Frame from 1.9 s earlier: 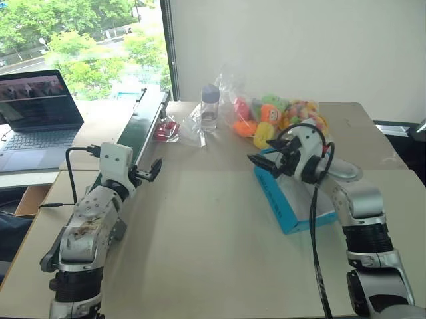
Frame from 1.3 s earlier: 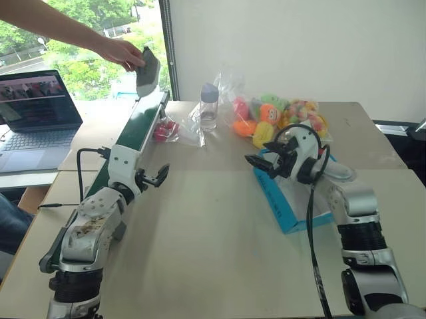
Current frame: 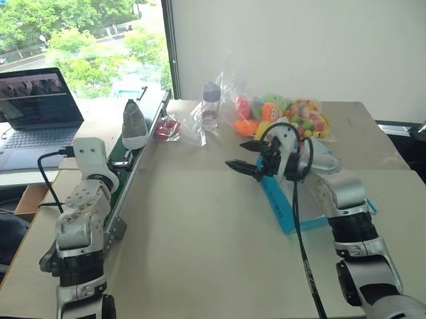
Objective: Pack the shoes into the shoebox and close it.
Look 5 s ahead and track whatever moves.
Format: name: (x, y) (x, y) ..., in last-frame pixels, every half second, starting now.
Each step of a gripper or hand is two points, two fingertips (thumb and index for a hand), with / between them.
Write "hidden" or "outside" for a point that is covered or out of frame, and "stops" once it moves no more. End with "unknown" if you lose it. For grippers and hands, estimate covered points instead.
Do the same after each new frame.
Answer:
gray shoe with white sole: (134, 125) (121, 148) (123, 159) (156, 129) (188, 118) (217, 113) (231, 110) (234, 106) (238, 101) (240, 99) (245, 99)
left gripper: (95, 150)/(130, 151) (100, 142)/(128, 144) (111, 148)/(134, 158) (146, 118)/(163, 127) (180, 105)/(194, 119) (213, 98)/(225, 119) (228, 94)/(238, 117) (231, 89)/(242, 113) (234, 83)/(245, 109) (236, 81)/(248, 108) (230, 98)/(249, 106)
right gripper: (225, 162)/(240, 145) (224, 164)/(238, 147) (228, 164)/(241, 146) (230, 132)/(249, 120) (236, 112)/(250, 107) (242, 96)/(249, 100) (245, 94)/(250, 99) (247, 95)/(252, 98) (248, 96)/(255, 97) (247, 98)/(254, 99) (253, 98)/(258, 99)

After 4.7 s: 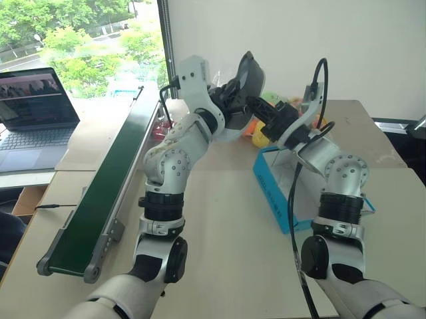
gray shoe with white sole: (240, 98) (262, 104) (285, 134) (299, 167) (302, 181) (298, 181) (300, 181) (299, 181) (297, 180) stops
gray shoe with white sole: hidden hidden hidden hidden hidden hidden hidden (101, 73) (140, 104) (128, 124) (117, 143)
left gripper: (236, 80)/(249, 108) (220, 109)/(240, 115) (220, 123)/(239, 133) (228, 134)/(246, 147) (230, 139)/(248, 152) (224, 137)/(242, 150) (154, 129)/(182, 134) (111, 141)/(145, 143) (87, 145)/(122, 147) (74, 157)/(108, 160) (77, 168)/(105, 171)
right gripper: (246, 98)/(253, 100) (270, 101)/(276, 100) (292, 129)/(297, 125) (305, 161)/(308, 156) (303, 169)/(309, 159) (286, 156)/(300, 136) (230, 147)/(245, 130) (217, 152)/(233, 134) (216, 162)/(231, 145) (216, 168)/(231, 151) (216, 169)/(230, 152)
human hand: outside outside outside outside outside outside outside (39, 57)/(48, 53) (13, 82)/(23, 73) outside outside

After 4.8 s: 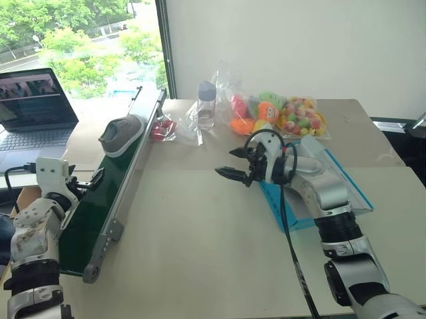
gray shoe with white sole: (122, 136) (110, 154) (121, 134) (203, 108) (232, 100) (236, 98) (237, 99) (241, 98) (253, 97) (264, 93) (281, 123)
left gripper: (74, 165)/(104, 168) (83, 171)/(108, 176) (101, 151)/(122, 157) (178, 127)/(199, 134) (203, 118)/(225, 127) (206, 116)/(228, 124) (206, 117)/(229, 125) (210, 117)/(232, 126) (220, 116)/(243, 125) (207, 118)/(233, 132) (201, 126)/(225, 144)
right gripper: (215, 169)/(229, 152) (217, 169)/(231, 152) (216, 168)/(230, 150) (232, 89)/(240, 95) (252, 61)/(257, 77) (267, 61)/(271, 76) (267, 68)/(271, 82) (270, 79)/(275, 86) (261, 81)/(269, 84) (270, 82)/(277, 84) (291, 115)/(296, 112)

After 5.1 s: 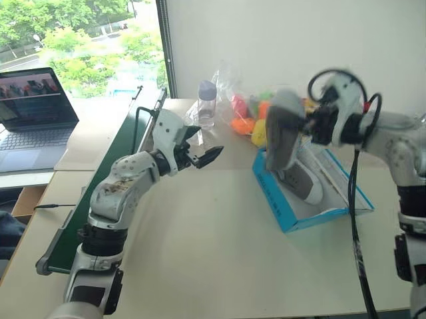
gray shoe with white sole: (284, 130) (298, 159) (293, 190) (292, 191) (292, 192) (292, 192) (292, 193) (293, 191) (299, 190) hidden hidden
blue shoebox: (309, 185) (311, 187) (310, 187) (309, 186) (311, 187) (311, 187) (311, 187) (311, 181) (315, 172) (306, 180) (307, 185)
left gripper: (201, 128)/(224, 146) (208, 136)/(230, 156) (209, 136)/(232, 156) (211, 139)/(234, 159) (232, 146)/(248, 171) (234, 148)/(247, 174) (235, 151)/(246, 178) (230, 148)/(242, 177) (228, 148)/(241, 176) (230, 145)/(242, 174) (225, 145)/(238, 173)
right gripper: (296, 124)/(300, 118) (296, 147)/(302, 142) (286, 183)/(292, 174) (270, 170)/(276, 160) (303, 163)/(308, 159) (321, 197)/(325, 195) (338, 231)/(342, 231) (357, 204)/(361, 204) (385, 166)/(389, 164) (343, 139)/(347, 137) (291, 174)/(295, 171)

